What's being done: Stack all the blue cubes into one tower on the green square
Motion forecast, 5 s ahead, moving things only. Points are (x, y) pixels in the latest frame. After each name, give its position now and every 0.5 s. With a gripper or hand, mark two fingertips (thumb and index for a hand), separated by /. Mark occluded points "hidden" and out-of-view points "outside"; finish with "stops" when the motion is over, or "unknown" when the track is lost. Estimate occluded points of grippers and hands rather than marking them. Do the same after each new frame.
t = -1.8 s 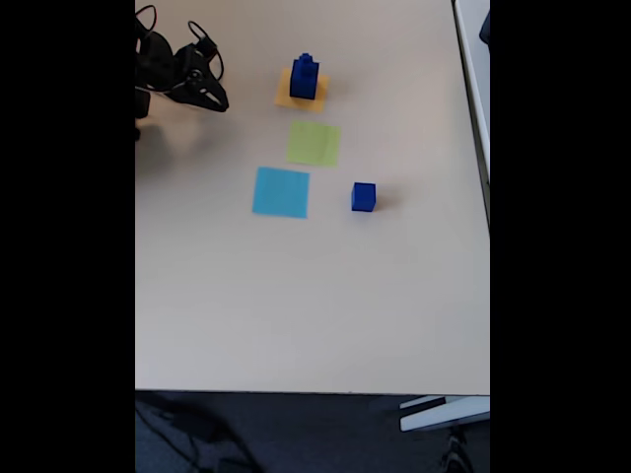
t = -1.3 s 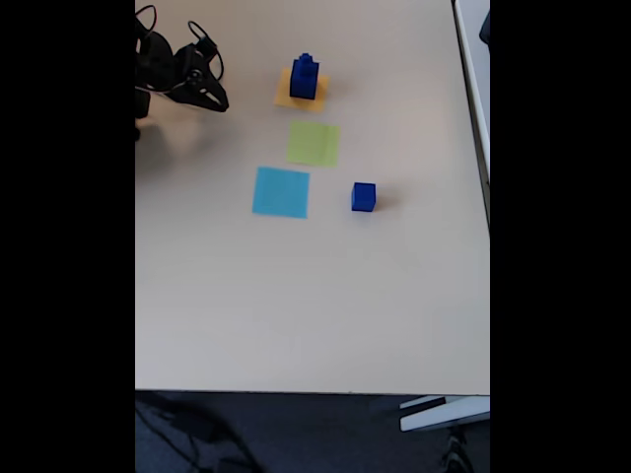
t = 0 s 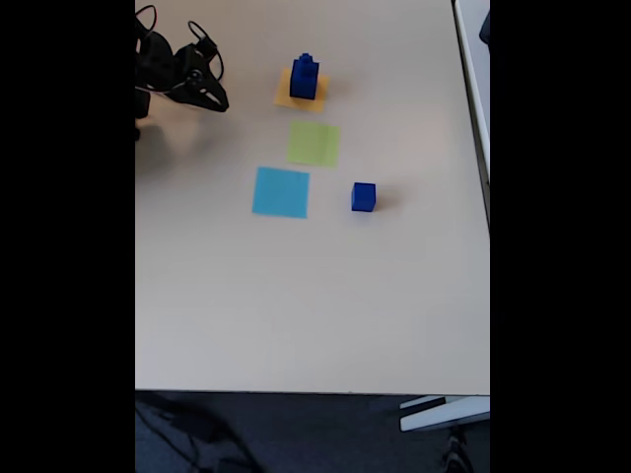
small blue cube: (364, 197) (364, 197) (364, 197) (364, 197) hidden hidden (317, 140) stops
human hand: outside outside outside (375, 180)/(381, 213) (340, 144)/(340, 174) outside outside outside outside outside outside

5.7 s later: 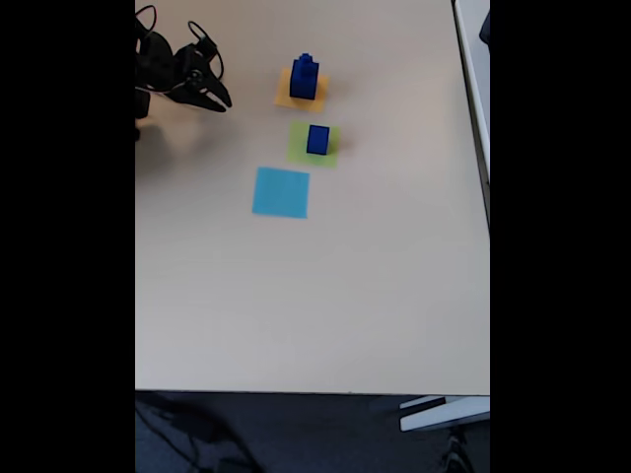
gripper: (224, 113)/(226, 112) (225, 113)/(231, 110) (246, 97)/(249, 96) (259, 83)/(261, 86) (261, 86)/(262, 93) (257, 80)/(257, 115) (272, 86)/(275, 124) (303, 98)/(313, 138) (317, 103)/(328, 144) (315, 114)/(325, 154) (313, 134)/(321, 171)

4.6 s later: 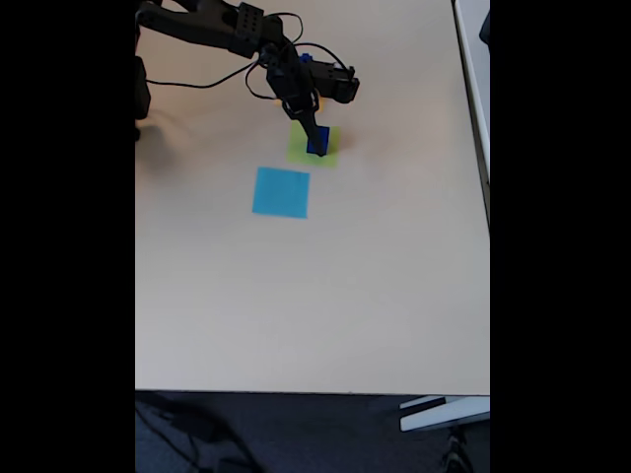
small blue cube: (317, 140) (318, 142) (318, 142) (319, 142) (319, 143) (317, 140) (303, 150) (289, 166) (282, 178) (280, 185) (280, 188)
gripper: (314, 119)/(323, 158) (312, 135)/(320, 171) (313, 137)/(319, 163) (315, 136)/(321, 154) (315, 138)/(319, 151) (312, 137)/(316, 150) (302, 140)/(304, 154) (290, 162)/(289, 176) (283, 170)/(281, 183) (275, 179)/(273, 193) (280, 182)/(277, 198)

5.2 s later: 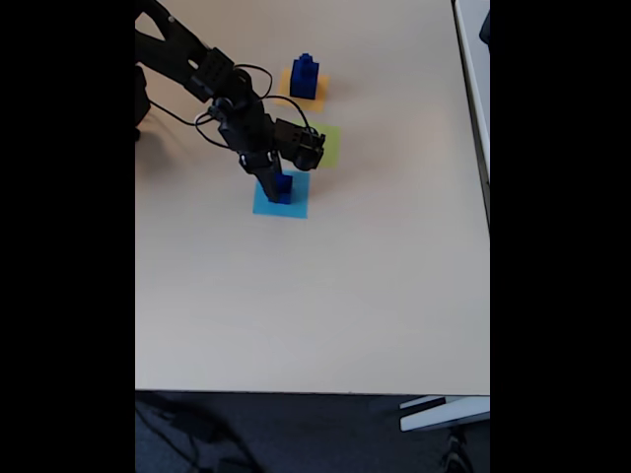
gripper: (282, 180)/(278, 200) (289, 176)/(287, 201) (337, 112)/(340, 135) (337, 43)/(339, 69) (333, 21)/(334, 46) (324, 36)/(326, 57) (321, 48)/(324, 70) (323, 44)/(327, 65) (323, 42)/(326, 61) (313, 41)/(317, 59) (313, 44)/(317, 60)

